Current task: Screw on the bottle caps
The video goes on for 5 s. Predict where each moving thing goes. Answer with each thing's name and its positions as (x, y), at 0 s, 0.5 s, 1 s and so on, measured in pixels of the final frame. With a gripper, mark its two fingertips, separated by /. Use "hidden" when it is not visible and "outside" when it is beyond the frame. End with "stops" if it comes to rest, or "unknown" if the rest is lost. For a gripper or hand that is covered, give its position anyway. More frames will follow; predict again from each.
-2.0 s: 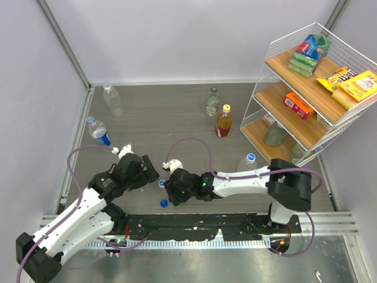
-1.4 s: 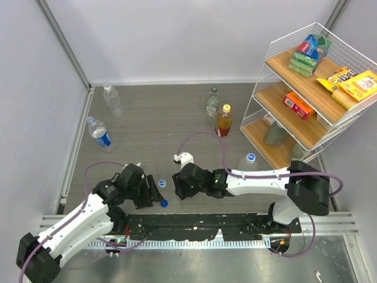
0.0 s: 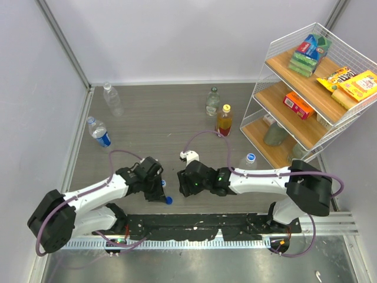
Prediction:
blue bottle cap: (168, 200) (179, 166) (188, 154) (191, 159) (191, 158) (192, 157) (191, 157) (192, 158) (204, 149) (208, 147) (207, 145)
robot's left gripper: (166, 200)/(166, 200) (177, 164)/(178, 164) (187, 153)/(187, 153) (190, 156)/(190, 156) (191, 154)/(191, 155) (191, 153)/(191, 153) (191, 153)/(191, 153) (190, 142)/(191, 160) (164, 129)/(179, 145) (113, 157)/(133, 150) (93, 154)/(111, 142)
robot's right gripper: (181, 190)/(190, 185) (190, 170)/(200, 166) (188, 148)/(195, 147) (186, 156)/(190, 156) (189, 159)/(191, 159) (189, 158)/(189, 158) (189, 157)/(190, 158) (189, 157)/(190, 158) (201, 148)/(204, 148) (205, 146)/(210, 146) (205, 145)/(210, 145)

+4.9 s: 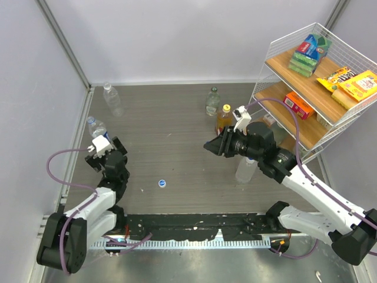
blue bottle cap: (208, 146) (204, 141) (205, 138) (206, 135) (207, 133) (211, 130) (213, 133) (217, 132) (212, 133) (208, 138) (203, 144)
clear bottle with blue label: (101, 134) (101, 134) (99, 135) (96, 136) (96, 127) (103, 122) (139, 115) (174, 136) (182, 148) (183, 149) (184, 151)
robot's left gripper: (93, 155)/(111, 143) (95, 147)/(114, 138) (92, 144)/(111, 134) (85, 140)/(104, 130) (91, 132)/(98, 129) (97, 125)/(99, 124) (145, 116)/(146, 117) (173, 135)/(173, 137) (183, 148)/(183, 150) (185, 152)/(184, 153) (186, 152)/(185, 154)
robot's right gripper: (206, 146)/(210, 145) (202, 141)/(206, 141) (202, 139)/(206, 139) (205, 137)/(208, 136) (205, 134)/(209, 133) (208, 131)/(213, 130) (211, 134)/(216, 133) (216, 135)/(220, 130) (211, 138)/(212, 130) (210, 146)/(210, 139) (203, 150)/(203, 143)

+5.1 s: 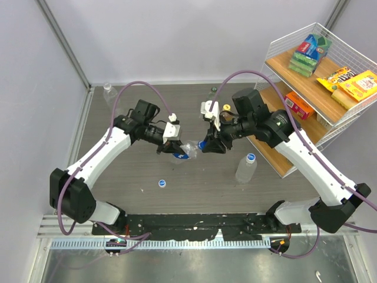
blue bottle cap: (202, 145) (202, 145) (203, 145) (202, 146) (201, 149) (201, 145) (201, 141) (206, 137) (209, 137) (207, 138) (202, 142)
robot's left gripper: (186, 152)/(186, 153) (186, 152)/(185, 154) (186, 153)/(186, 154) (185, 154)/(185, 156) (184, 158)/(183, 160) (184, 154)/(184, 156) (182, 154)/(183, 155) (188, 148)/(188, 149) (195, 146)/(196, 148) (190, 149)/(191, 151) (188, 155)/(188, 157)
robot's right gripper: (203, 150)/(204, 142) (205, 149)/(206, 142) (204, 149)/(205, 141) (203, 151)/(204, 143) (202, 152)/(203, 145) (200, 150)/(202, 143) (197, 143)/(202, 140) (196, 135)/(204, 134) (193, 137)/(208, 133) (196, 137)/(209, 125) (211, 157)/(214, 133)

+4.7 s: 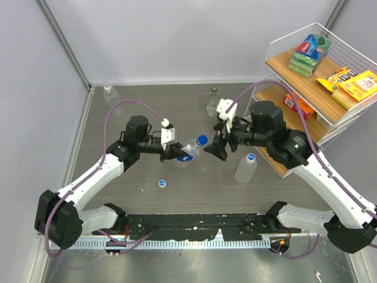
blue bottle cap: (202, 140) (202, 143) (202, 146) (202, 148) (198, 144) (195, 136) (200, 130) (197, 135) (197, 154) stops
clear bottle with blue label: (188, 152) (188, 154) (188, 156) (187, 157) (182, 154) (177, 146) (182, 142) (183, 146) (182, 161) stops
robot's left gripper: (188, 153)/(188, 154) (187, 158)/(187, 160) (188, 158)/(187, 160) (188, 157)/(188, 159) (184, 152)/(184, 154) (178, 145)/(178, 147) (183, 140)/(184, 141) (183, 147)/(184, 148) (182, 160)/(182, 162) stops
robot's right gripper: (205, 148)/(213, 128) (209, 160)/(210, 137) (203, 162)/(202, 143) (203, 154)/(203, 145) (198, 148)/(200, 140) (190, 137)/(196, 135) (184, 138)/(200, 134) (200, 146)/(214, 131) (208, 170)/(209, 145) (201, 166)/(201, 146) (200, 164)/(200, 147)

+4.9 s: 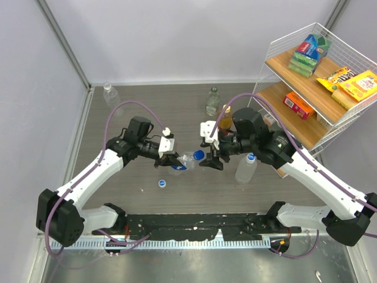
blue bottle cap: (199, 155) (199, 154) (198, 147) (196, 139) (194, 135) (192, 132) (198, 149) (197, 158) (197, 159) (197, 156) (194, 142)
clear bottle with blue label: (182, 163) (183, 163) (180, 155) (180, 150) (180, 147) (180, 146) (182, 160) (181, 168) (181, 168) (181, 165) (180, 155)
robot's left gripper: (183, 163)/(183, 164) (184, 161)/(184, 163) (182, 156)/(182, 158) (181, 151)/(182, 153) (182, 146)/(183, 148) (181, 145)/(182, 147) (182, 160)/(182, 162) (182, 167)/(181, 169) (182, 168)/(181, 169) (182, 165)/(182, 166) (182, 156)/(183, 158)
robot's right gripper: (200, 164)/(200, 147) (199, 160)/(200, 150) (197, 151)/(199, 144) (193, 142)/(199, 140) (192, 133)/(200, 133) (207, 145)/(219, 129) (212, 175)/(210, 151) (204, 169)/(201, 148) (199, 169)/(196, 154) (197, 163)/(196, 154) (193, 144)/(197, 138)

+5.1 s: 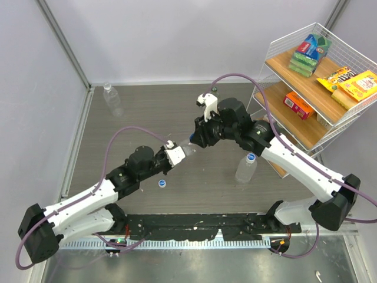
blue bottle cap: (194, 139) (193, 137) (194, 129) (195, 126) (218, 157) (236, 158) (239, 147) stops
clear bottle with blue label: (180, 152) (180, 150) (182, 145) (184, 142) (190, 137) (179, 132) (164, 136) (161, 140) stops
robot's left gripper: (181, 154)/(182, 156) (181, 148)/(182, 150) (184, 143)/(185, 145) (186, 142)/(187, 143) (193, 138)/(195, 139) (181, 134)/(183, 135) (164, 138)/(166, 138) (160, 141)/(161, 142) stops
robot's right gripper: (191, 141)/(196, 137) (191, 136)/(197, 134) (192, 128)/(198, 127) (193, 124)/(200, 124) (189, 128)/(207, 126) (193, 130)/(211, 125) (202, 133)/(220, 131) (224, 143)/(236, 142) (230, 140)/(238, 140) (231, 141)/(238, 140) (236, 133)/(243, 132)

